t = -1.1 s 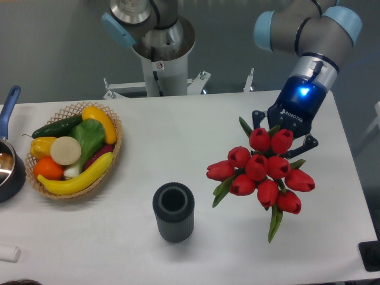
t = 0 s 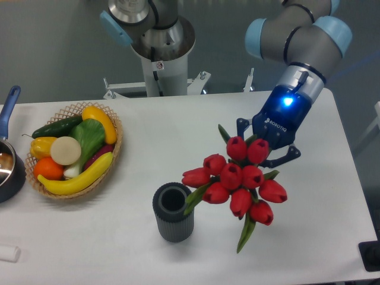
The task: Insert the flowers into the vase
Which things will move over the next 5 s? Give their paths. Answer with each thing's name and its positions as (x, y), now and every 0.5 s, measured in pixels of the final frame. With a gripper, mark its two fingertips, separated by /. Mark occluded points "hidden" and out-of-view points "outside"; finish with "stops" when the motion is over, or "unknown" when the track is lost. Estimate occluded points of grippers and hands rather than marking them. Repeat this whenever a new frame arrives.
red tulip bouquet: (237, 180) (212, 163) (181, 137) (166, 144) (156, 153) (155, 168) (155, 183) (157, 193) (159, 200) (162, 204) (161, 204)
gripper: (245, 180)/(239, 177) (227, 177)/(221, 173) (195, 169)/(190, 164) (170, 168)/(165, 163) (167, 178)/(163, 172) (166, 186)/(162, 180) (166, 197)/(161, 191) (170, 203)/(165, 197) (175, 206)/(166, 195) (185, 210)/(166, 187) (211, 193)/(183, 167)

